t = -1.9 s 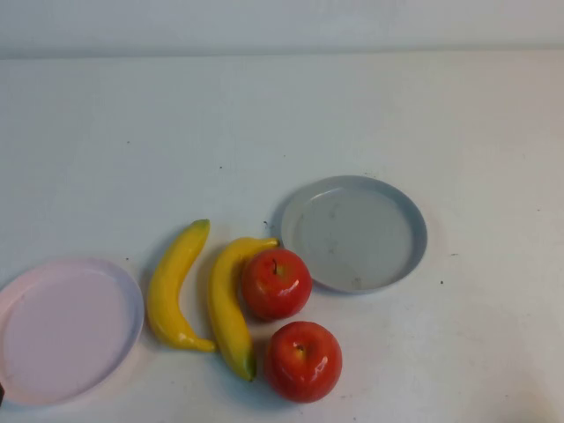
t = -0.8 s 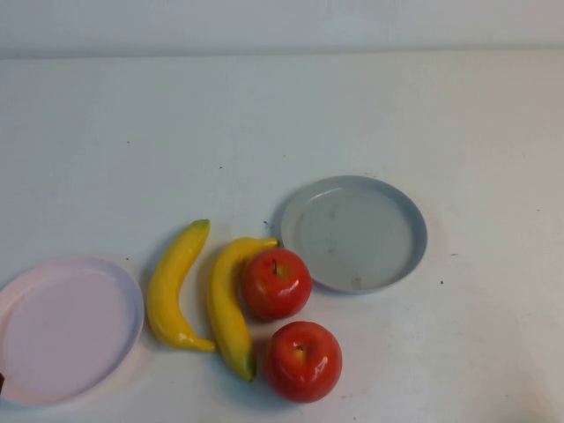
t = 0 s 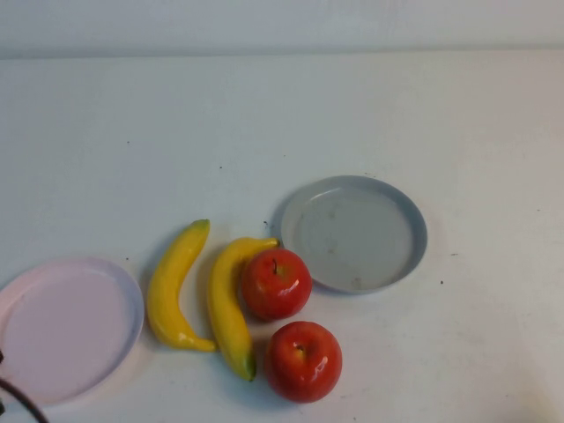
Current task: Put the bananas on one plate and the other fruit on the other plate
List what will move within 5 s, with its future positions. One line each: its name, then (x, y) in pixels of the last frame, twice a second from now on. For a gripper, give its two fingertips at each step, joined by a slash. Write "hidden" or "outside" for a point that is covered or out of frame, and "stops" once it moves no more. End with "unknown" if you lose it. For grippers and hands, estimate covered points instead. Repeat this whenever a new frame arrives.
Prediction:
red apple: (302, 362) (302, 362) (302, 362) (302, 362) (302, 362) (310, 368) (312, 366) (314, 364) (330, 382) (326, 389) (291, 376)
robot's left gripper: outside (58, 312)/(58, 312) (247, 334)/(247, 334) (278, 321)/(317, 358) (272, 312)/(326, 350) (268, 319)/(322, 358) (274, 313)/(324, 359) (267, 292)/(319, 336) (277, 326)/(334, 367) (306, 358)/(364, 400) (274, 322)/(325, 369)

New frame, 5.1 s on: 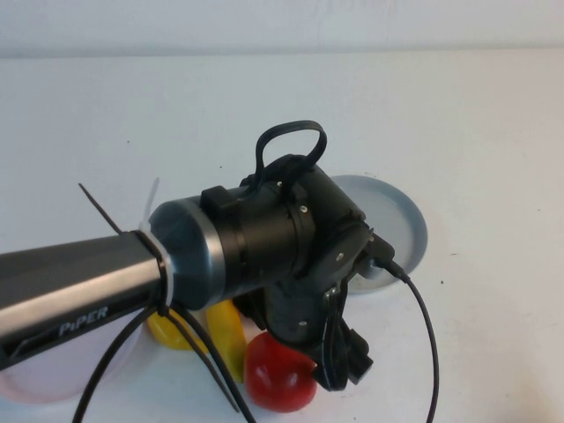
red apple: (282, 372) (266, 390) (277, 381) (274, 384) (276, 391) (290, 385) (305, 379) (313, 377) (314, 380) (315, 382) (299, 387)
robot's left gripper: (273, 324)/(323, 371) (267, 326)/(317, 373) (247, 347)/(309, 389) (247, 355)/(308, 398) (245, 369)/(301, 418) (262, 371)/(314, 417) (267, 366)/(314, 408) (281, 348)/(331, 396) (291, 346)/(341, 393) (297, 351)/(343, 393) (284, 350)/(330, 393)

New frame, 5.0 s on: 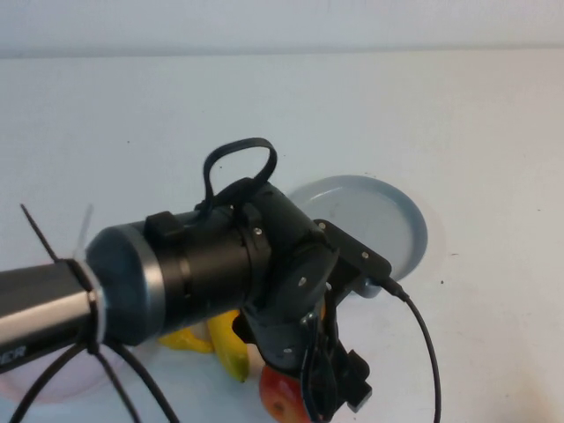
red apple: (299, 387) (144, 296) (78, 283) (81, 300) (90, 296) (83, 306) stops
red apple: hidden (276, 283) (276, 283) (276, 283) (276, 283) (276, 283) (275, 282) (269, 278) (257, 267) (245, 256) (191, 279)
robot's left gripper: (284, 350)/(330, 393) (124, 261)/(175, 295) (54, 257)/(107, 275) (56, 260)/(113, 283) (182, 232)/(235, 266) (251, 256)/(295, 300) (262, 253)/(303, 298) (265, 252)/(302, 298) (269, 252)/(303, 294) (267, 245)/(300, 286) (135, 206)/(184, 238)

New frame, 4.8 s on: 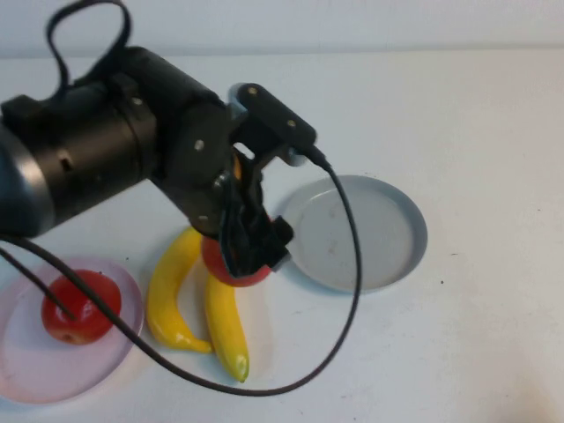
red apple: (81, 307) (81, 307) (82, 305) (88, 297) stops
red apple: (238, 249) (120, 323) (26, 376) (22, 351) (9, 340) (6, 342) (13, 351) (9, 342) (2, 333) (4, 339) (7, 347)
robot's left gripper: (221, 212)/(262, 251) (9, 253)/(73, 273) outside/(53, 368) outside/(53, 351) outside/(57, 335) outside outside outside outside outside outside

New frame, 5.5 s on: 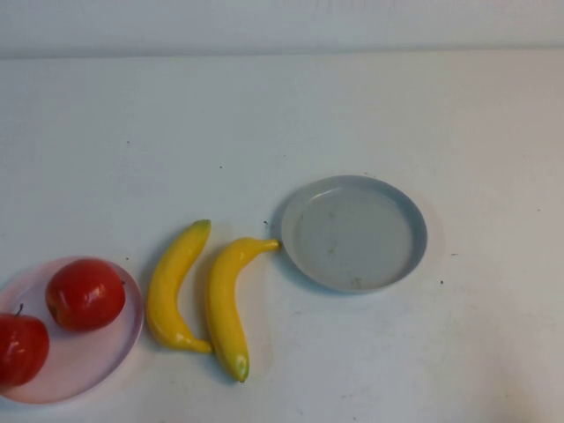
long yellow banana: (227, 302) (227, 302) (227, 302) (227, 302) (227, 302) (235, 300) (266, 250) (327, 214) (380, 225) (374, 230) (373, 230)
robot's right gripper: outside outside (561, 345)/(561, 345) (405, 313)/(405, 313) (229, 320)/(260, 308) (212, 300)/(250, 288) (216, 296)/(241, 287) (341, 208)/(367, 204) (359, 238)/(384, 235) (352, 207)/(391, 204) (199, 261)/(240, 251)

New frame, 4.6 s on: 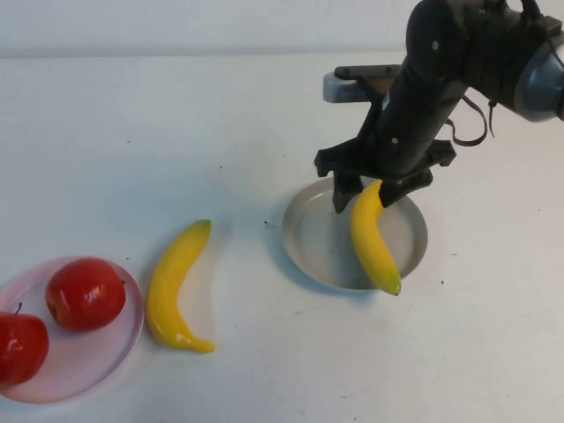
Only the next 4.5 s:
curved yellow banana: (171, 290) (171, 290) (189, 285) (208, 280) (227, 263) (265, 211) (304, 214) (318, 216) (320, 229) (319, 245)
robot's right gripper: (339, 206)/(378, 203) (176, 270)/(218, 260) (146, 283)/(185, 272) (180, 279)/(217, 267) (204, 287)/(229, 277) (261, 201)/(288, 196) (276, 212)/(302, 212) (297, 212)/(325, 212) (293, 240)/(321, 242) (294, 236)/(328, 238)

